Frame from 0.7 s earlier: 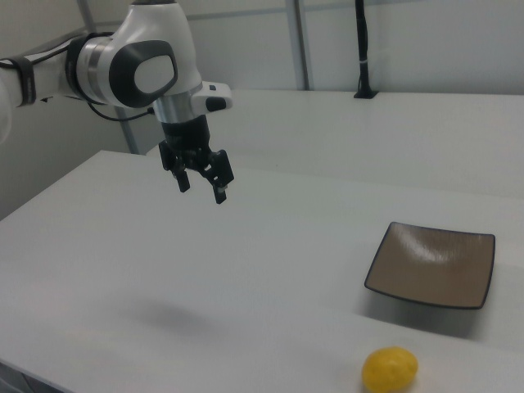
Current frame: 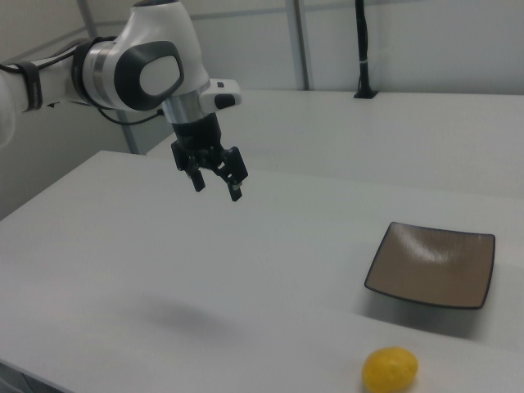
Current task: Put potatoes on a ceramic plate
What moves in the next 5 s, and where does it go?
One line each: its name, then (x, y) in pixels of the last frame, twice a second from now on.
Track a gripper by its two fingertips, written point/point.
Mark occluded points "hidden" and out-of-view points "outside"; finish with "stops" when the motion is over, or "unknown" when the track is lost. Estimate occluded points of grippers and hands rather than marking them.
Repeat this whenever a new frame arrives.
yellow potato: (390, 370) (390, 370) (390, 370) (390, 370) (390, 370) (390, 370) (390, 370) (393, 369) (400, 329) (408, 294) (422, 276)
gripper: (237, 199)/(204, 190) (267, 207)/(233, 198) (343, 245)/(304, 232) (385, 302)/(347, 278) (402, 344)/(365, 316) (411, 369)/(374, 337) (410, 384)/(374, 352) (405, 386)/(379, 363) (411, 368)/(385, 346) (418, 302)/(395, 277) (437, 266)/(416, 238)

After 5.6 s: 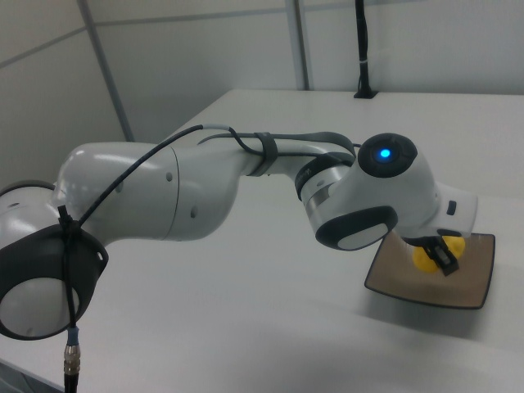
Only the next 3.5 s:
yellow potato: (439, 253) (437, 264) (434, 272) (429, 270) (424, 269) stops
gripper: (446, 267)/(426, 241) (449, 271)/(423, 237) (445, 261)/(418, 226) (401, 261)/(368, 234) (331, 229)/(297, 211) (264, 215)/(231, 204) (239, 215)/(206, 207) (234, 222)/(201, 214)

